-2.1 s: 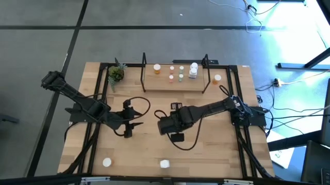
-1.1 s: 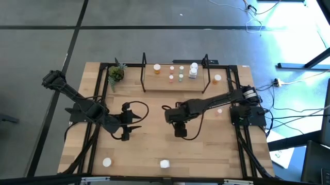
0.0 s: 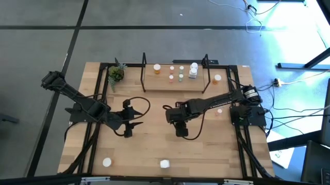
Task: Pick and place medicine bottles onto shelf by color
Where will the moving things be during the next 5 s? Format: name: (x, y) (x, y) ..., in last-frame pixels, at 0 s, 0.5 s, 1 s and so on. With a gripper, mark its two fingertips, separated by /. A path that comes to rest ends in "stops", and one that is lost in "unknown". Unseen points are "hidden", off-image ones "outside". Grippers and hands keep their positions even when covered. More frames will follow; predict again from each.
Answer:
robot's right gripper: (177, 125)/(177, 120) (177, 126)/(176, 121) (178, 126)/(178, 118) (178, 125)/(178, 117) (178, 124)/(177, 117) (177, 123)/(177, 118) (178, 121)/(178, 117) (179, 103)/(180, 99) (180, 89)/(182, 86) (180, 87)/(181, 84) (180, 86)/(181, 83)

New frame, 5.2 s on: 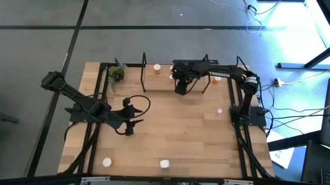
robot's left gripper: (143, 113)/(144, 120) (143, 105)/(145, 112) (143, 105)/(145, 112) (143, 105)/(145, 112) (143, 105)/(145, 112) (143, 105)/(145, 112) (143, 105)/(145, 112) (142, 105)/(144, 112) (142, 106)/(144, 113) (136, 127)/(135, 134) (114, 148)/(113, 154)
robot's right gripper: (180, 86)/(182, 82) (180, 86)/(182, 82) (179, 86)/(181, 82) (179, 85)/(181, 81) (179, 84)/(181, 80) (179, 84)/(181, 80) (177, 81)/(179, 77) (182, 91)/(183, 86) (195, 109)/(197, 104) (195, 120)/(196, 114) (189, 129)/(189, 123)

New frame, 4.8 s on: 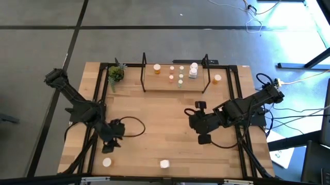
robot's left gripper: (122, 140)/(120, 147) (104, 154)/(104, 160) (106, 155)/(104, 162) (108, 165)/(105, 172) (108, 161)/(105, 168) (108, 162)/(105, 170) (111, 157)/(109, 165) (110, 159)/(109, 167) (110, 159)/(109, 167) (113, 159)/(111, 167) (110, 157)/(107, 168)
robot's right gripper: (191, 127)/(191, 121) (184, 132)/(183, 126) (181, 133)/(180, 127) stops

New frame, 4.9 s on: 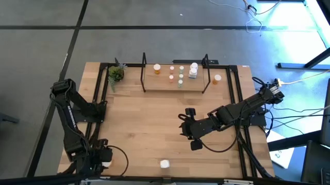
robot's left gripper: (110, 158)/(107, 168) (109, 156)/(107, 168) (109, 156)/(108, 167) (109, 157)/(108, 169) (109, 156)/(108, 168) (110, 155)/(109, 167) (110, 157)/(109, 168) (109, 155)/(110, 166) (108, 157)/(108, 165) (112, 155)/(113, 161) (124, 142)/(125, 149)

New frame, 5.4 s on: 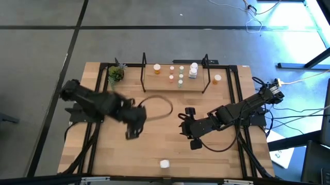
robot's left gripper: (138, 119)/(139, 126) (147, 82)/(149, 89) (156, 72)/(157, 78) (157, 77)/(159, 82) (157, 74)/(159, 80) (157, 74)/(159, 79) (158, 74)/(159, 79) stops
robot's right gripper: (180, 134)/(180, 127) (180, 124)/(181, 118) (181, 111)/(183, 106) (183, 110)/(184, 104) (182, 101)/(184, 95) stops

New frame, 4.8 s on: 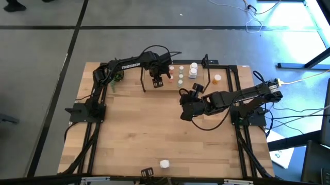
robot's left gripper: (157, 76)/(158, 81) (157, 77)/(159, 82) (157, 77)/(159, 83) (157, 75)/(158, 82) (157, 72)/(159, 80) (157, 76)/(158, 85) (161, 83)/(161, 92) (159, 83)/(160, 91) (155, 84)/(156, 92) (150, 90)/(152, 100) (144, 109)/(146, 120)

